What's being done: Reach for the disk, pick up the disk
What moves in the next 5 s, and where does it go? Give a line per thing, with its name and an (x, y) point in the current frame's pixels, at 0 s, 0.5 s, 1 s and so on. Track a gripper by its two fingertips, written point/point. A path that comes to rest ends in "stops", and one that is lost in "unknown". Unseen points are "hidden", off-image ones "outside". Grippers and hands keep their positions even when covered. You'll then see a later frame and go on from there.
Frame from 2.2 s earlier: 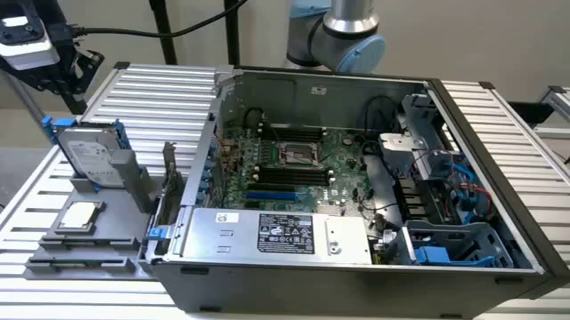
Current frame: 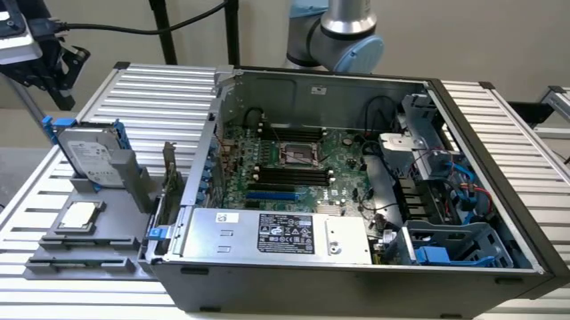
gripper: (69, 107)/(69, 107) (60, 104)/(59, 104) (58, 103)/(58, 103) stops

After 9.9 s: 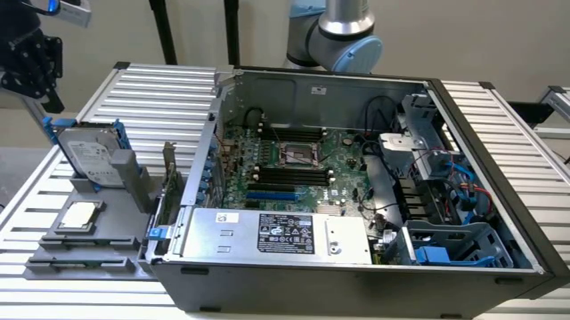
gripper: (57, 110)/(57, 110) (58, 112)/(58, 113) (62, 114)/(61, 114) (63, 112)/(60, 116) (67, 107)/(55, 122) (69, 107)/(54, 126) (72, 112)/(58, 130) (76, 116)/(62, 134) (77, 119)/(63, 137) (78, 122)/(65, 141) (79, 125)/(66, 143)

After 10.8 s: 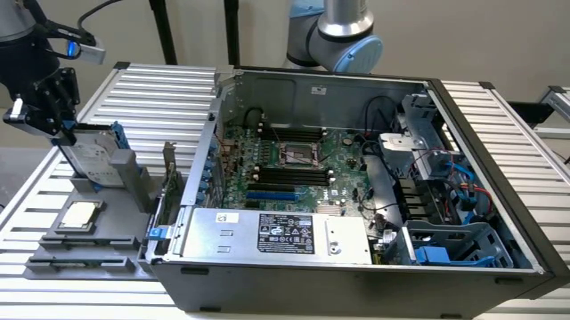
hard disk in blue caddy: (96, 156) (95, 154) (94, 151) (90, 143) (85, 134) (80, 123) (75, 113) (72, 102) (72, 92) (77, 83) (86, 74)
gripper: (76, 134)/(70, 143) (76, 133)/(69, 143) (73, 129)/(67, 139) (68, 120)/(61, 129) (61, 109)/(54, 118) (54, 97)/(46, 106) (48, 84)/(39, 94) (43, 71)/(34, 81) (45, 60)/(36, 69) (50, 49)/(41, 58) (57, 37)/(47, 47)

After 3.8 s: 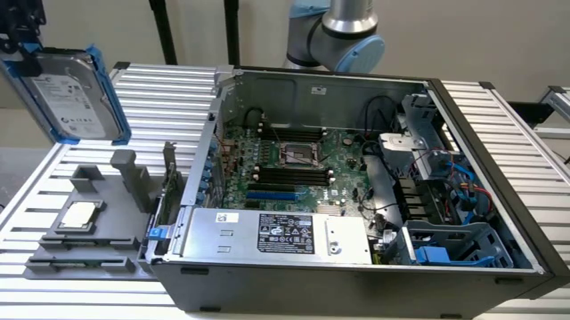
hard disk in blue caddy: (70, 96) (75, 86) (82, 77) (91, 68) (102, 61) (114, 58) (126, 57) (138, 60) (151, 65) (169, 69) (189, 72)
gripper: (43, 64)/(34, 73) (48, 53)/(39, 63) (54, 42)/(45, 51) (61, 31)/(52, 40) (71, 22)/(62, 31) (83, 16)/(74, 25) (97, 16)/(88, 25) (109, 19)/(101, 30) (121, 24)/(114, 35) (140, 28)/(133, 39) (162, 30)/(156, 42)

